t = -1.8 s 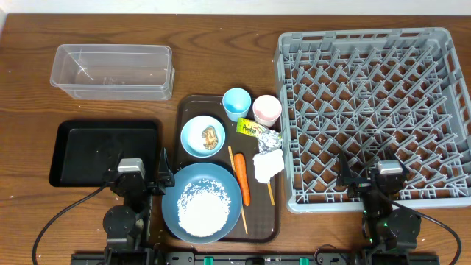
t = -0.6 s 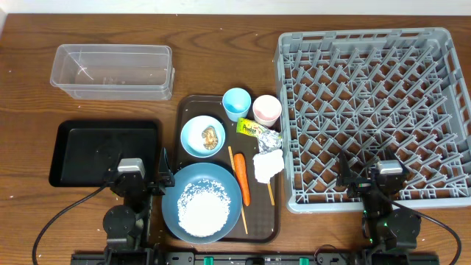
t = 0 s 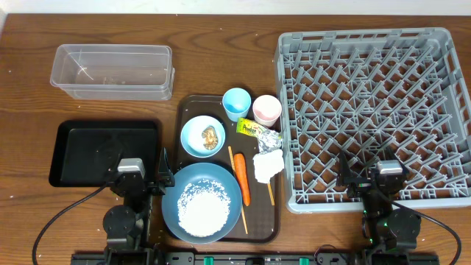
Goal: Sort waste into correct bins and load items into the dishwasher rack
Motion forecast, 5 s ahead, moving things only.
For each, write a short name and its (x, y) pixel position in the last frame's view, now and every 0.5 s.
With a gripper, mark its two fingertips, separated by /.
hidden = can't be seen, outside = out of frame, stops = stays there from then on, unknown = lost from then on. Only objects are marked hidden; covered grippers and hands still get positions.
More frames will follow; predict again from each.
robot's left gripper: (125, 150)/(164, 149) (127, 150)/(165, 150) (121, 142)/(162, 141) (156, 125)/(193, 129) (216, 157)/(247, 175) (211, 176)/(238, 185) (219, 188)/(242, 199) (216, 201)/(235, 209) (219, 196)/(239, 204) (231, 208)/(250, 221) (226, 209)/(240, 218)
robot's right gripper: (342, 151)/(383, 148) (346, 147)/(389, 143) (352, 140)/(401, 132) (349, 108)/(395, 99) (338, 100)/(378, 94) (337, 101)/(376, 94) stops

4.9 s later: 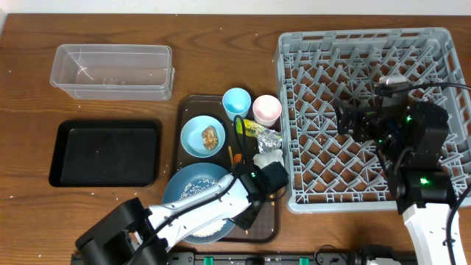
large blue plate: (202, 203) (199, 200) (198, 196) (199, 189) (190, 171) (175, 152) (146, 129) (121, 119) (106, 118) (91, 122) (80, 123)
white rice: (203, 210) (200, 207) (200, 202) (202, 194) (193, 177) (178, 162) (151, 142) (127, 135) (114, 144) (111, 156) (109, 160)
robot's left gripper: (226, 209)/(240, 219) (224, 211)/(236, 218) (228, 214)/(228, 214) (231, 207)/(232, 208) (230, 189)/(230, 189) (209, 156)/(210, 156) (180, 122)/(181, 122) (148, 105)/(149, 105) (121, 101)/(121, 100) (96, 109)/(96, 108) (66, 111)/(66, 111)

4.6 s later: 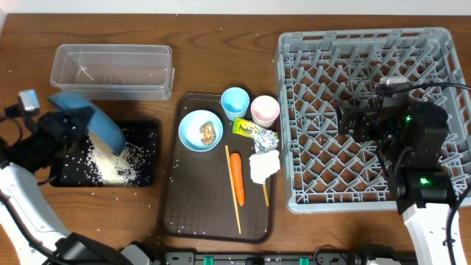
large blue plate: (88, 123) (78, 123) (69, 124) (71, 128) (116, 146) (161, 164) (196, 182) (194, 195) (198, 195) stops
robot's left gripper: (90, 109)/(91, 108) (62, 113)/(62, 113) (56, 115)/(56, 115) (73, 110)/(73, 110) (152, 104)/(153, 104) (233, 169)/(233, 169) (235, 197)/(236, 198) (226, 193)/(242, 203) (225, 146)/(249, 159) (205, 120)/(226, 133) (214, 130)/(228, 140)

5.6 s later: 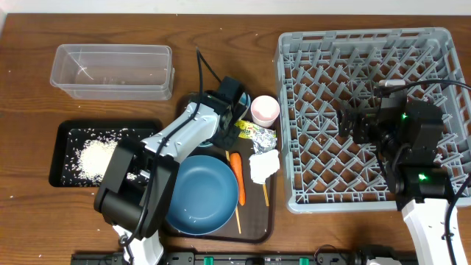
light blue bowl: (202, 127) (199, 127) (137, 105) (91, 108) (79, 116) (86, 122) (85, 122) (90, 110) (101, 92) (180, 109) (191, 127)
robot's left gripper: (221, 138)/(222, 138) (217, 132)/(218, 132) (156, 94)/(157, 94) (94, 96)/(94, 96) (72, 102)/(72, 102) (83, 114)/(83, 113) (79, 110)/(79, 110) (78, 112)/(78, 111) (113, 82)/(114, 82) (204, 108)/(204, 108) (211, 131)/(212, 132)

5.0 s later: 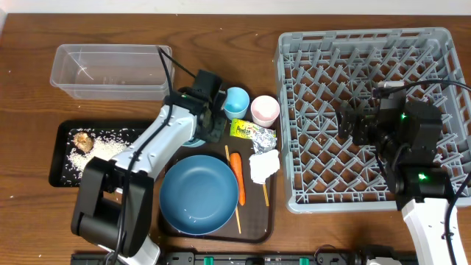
light blue bowl: (191, 127) (194, 129) (197, 132) stops
crumpled white napkin: (264, 166) (264, 166) (264, 166) (264, 166) (264, 166) (264, 166) (264, 166) (264, 165) (264, 164) (258, 153) (230, 99)
yellow-green foil wrapper: (254, 134) (254, 134) (254, 134) (254, 134) hidden hidden hidden hidden hidden hidden (244, 138)
robot's left gripper: (211, 131)/(212, 132) (208, 137)/(226, 145) (212, 123)/(234, 135) (228, 124)/(251, 142) (248, 147)/(268, 174) (258, 138)/(276, 166) (251, 142)/(268, 169) (256, 147)/(268, 174) (251, 155)/(256, 172) (254, 157)/(254, 158) (213, 105)/(214, 106)

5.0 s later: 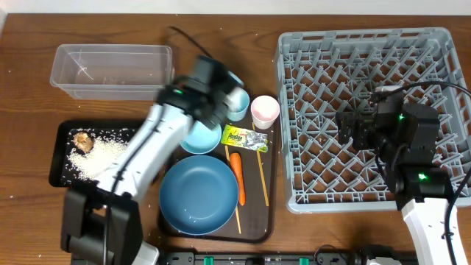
crumpled white napkin: (230, 99) (149, 36) hidden hidden (149, 79) stops
yellow-green foil wrapper: (244, 138) (244, 138) (244, 138) (244, 138) (244, 138) (244, 138) (244, 138) (244, 135) (225, 121) (195, 100) (165, 79)
robot's left gripper: (213, 105)/(214, 106) (140, 54)/(142, 54) (125, 69)/(159, 74) (209, 104)/(233, 128) (243, 131)/(260, 157) (245, 131)/(261, 156) (254, 144)/(254, 145) (255, 137)/(255, 138) (235, 97)/(236, 98) (149, 39)/(150, 39) (127, 43)/(162, 52)

